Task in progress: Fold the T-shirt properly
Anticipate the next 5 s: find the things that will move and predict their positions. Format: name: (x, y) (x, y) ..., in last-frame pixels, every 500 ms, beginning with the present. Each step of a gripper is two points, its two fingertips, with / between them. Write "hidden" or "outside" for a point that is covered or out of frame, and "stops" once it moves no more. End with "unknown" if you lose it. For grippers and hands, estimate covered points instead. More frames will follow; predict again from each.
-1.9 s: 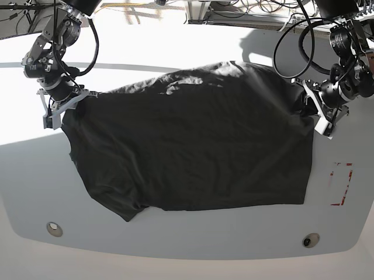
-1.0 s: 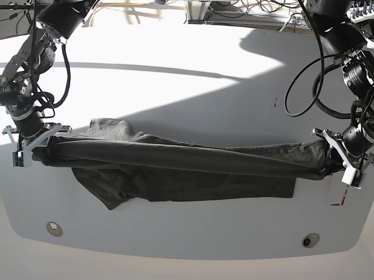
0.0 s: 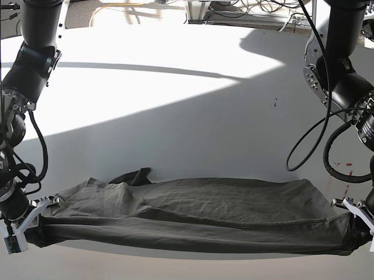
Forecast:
dark grey T-shirt: (193, 216) (203, 234) (204, 241) (188, 198) (183, 156) (183, 133) (182, 128) stops
robot's left gripper: (348, 252)/(346, 251) outside outside (337, 237)/(336, 237) (321, 169)/(320, 168) (317, 104)/(316, 103) (325, 92)/(324, 91) (310, 127)/(310, 127) (306, 129)/(306, 128) (316, 126)/(315, 126) (316, 124)/(315, 124)
robot's right gripper: (43, 239)/(41, 239) outside outside (51, 217)/(49, 217) (64, 144)/(62, 145) (81, 85)/(79, 86) (85, 62)/(83, 63) (85, 86)/(83, 86) (90, 101)/(88, 101) (78, 97)/(77, 97) (78, 87)/(76, 87)

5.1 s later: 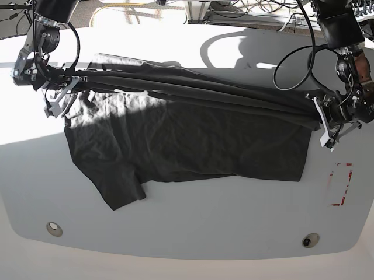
dark grey T-shirt: (181, 126) (186, 128) (187, 129) (187, 129) (188, 129) stops
robot's left gripper: (317, 124)/(316, 124) (316, 126)/(311, 124) (322, 148)/(308, 141) (336, 148)/(322, 144) (341, 134)/(327, 130) (348, 130)/(334, 127) (353, 126)/(339, 124) (357, 125)/(343, 124) (343, 121)/(331, 122) (329, 116)/(316, 116) (322, 105)/(309, 104)
robot's right gripper: (78, 89)/(77, 89) (84, 102)/(66, 101) (90, 109)/(67, 109) (105, 88)/(82, 85) (102, 77)/(80, 72) (107, 70)/(87, 64) (122, 75)/(102, 70) (123, 68)/(116, 67) (119, 63)/(118, 63) stops

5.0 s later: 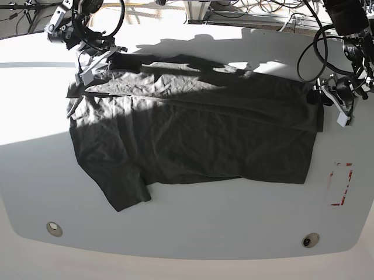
dark grey T-shirt: (188, 126) (189, 125) (193, 120) (198, 116) (201, 113) (198, 116) (196, 118) (194, 125) (193, 131) (190, 133) (188, 134)
robot's left gripper: (322, 105)/(309, 104) (315, 100)/(315, 100) (325, 116)/(324, 116) (342, 97)/(341, 96) (335, 84)/(335, 84) (344, 84)/(344, 83) (342, 116)/(341, 116) (338, 131)/(337, 130) (327, 136)/(326, 136) (320, 137)/(320, 136) (313, 139)/(312, 139)
robot's right gripper: (116, 63)/(115, 63) (113, 67)/(112, 67) (113, 57)/(112, 56) (113, 47)/(112, 47) (117, 34)/(117, 34) (120, 26)/(119, 26) (115, 44)/(114, 44) (112, 63)/(111, 62) (105, 84)/(104, 84) (98, 98)/(98, 98) (95, 106)/(95, 106)

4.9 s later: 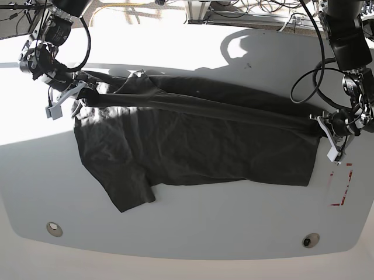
dark grey T-shirt: (188, 134) (189, 134) (189, 134) (186, 132) (187, 124) (191, 111) (192, 102) (187, 103) (183, 106) (185, 119) (184, 122)
robot's left gripper: (313, 138)/(312, 138) (310, 138)/(310, 138) (311, 138)/(310, 138) (305, 137)/(304, 137) (315, 132)/(315, 132) (328, 99)/(327, 98) (324, 76)/(323, 75) (321, 74)/(320, 74) (319, 92)/(318, 91) (322, 113)/(321, 113) (318, 120)/(317, 120)
robot's right gripper: (95, 103)/(94, 103) (100, 109)/(99, 108) (99, 94)/(98, 94) (96, 85)/(95, 85) (106, 55)/(105, 55) (106, 31)/(105, 31) (104, 14)/(104, 14) (85, 14)/(84, 13) (80, 32)/(79, 32) (79, 67)/(78, 67) (83, 89)/(83, 89)

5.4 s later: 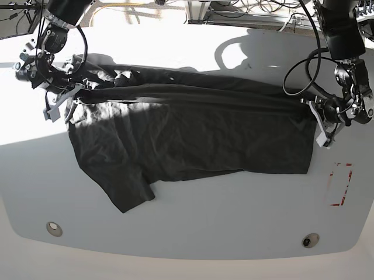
dark grey T-shirt: (183, 124) (186, 126) (186, 127) (186, 127) (184, 126) (182, 125) (182, 125) (182, 125) (179, 125) (176, 124) (175, 124)
robot's left gripper: (305, 121)/(304, 120) (312, 129)/(301, 125) (316, 146)/(305, 141) (316, 143)/(305, 138) (316, 141)/(304, 136) (315, 137)/(304, 132) (312, 136)/(301, 130) (306, 136)/(295, 131) stops
robot's right gripper: (85, 99)/(84, 99) (89, 102)/(67, 100) (86, 80)/(63, 77) (87, 73)/(71, 70) (78, 77)/(77, 77) (73, 83)/(72, 83) (82, 82)/(73, 84) (80, 88)/(78, 88) (69, 89)/(68, 90) (69, 95)/(67, 96) (67, 103)/(59, 108)

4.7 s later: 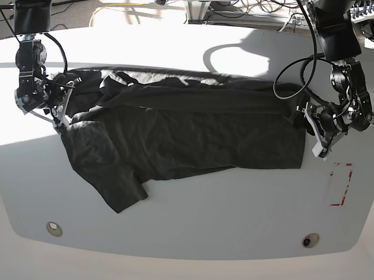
dark grey T-shirt: (176, 124) (174, 124) (174, 124) (174, 124) (174, 124) (174, 124) (175, 123) (174, 123) (174, 122) (175, 106) (178, 93)
robot's left gripper: (306, 136)/(295, 131) (306, 135)/(295, 130) (289, 134)/(278, 128) (273, 123)/(262, 115) (290, 108)/(279, 102) (296, 116)/(285, 109) (312, 117)/(300, 110) (307, 105)/(296, 100) (296, 98)/(295, 98) (300, 74)/(299, 73) (310, 66)/(308, 65)
robot's right gripper: (67, 100)/(65, 101) (68, 103)/(52, 112) (60, 116)/(40, 121) (69, 100)/(66, 100) (70, 91)/(63, 91) (67, 90)/(45, 87) (69, 80)/(58, 78) (68, 80)/(61, 79) (68, 80)/(61, 79) (65, 65)/(57, 65) (62, 49)/(55, 49)

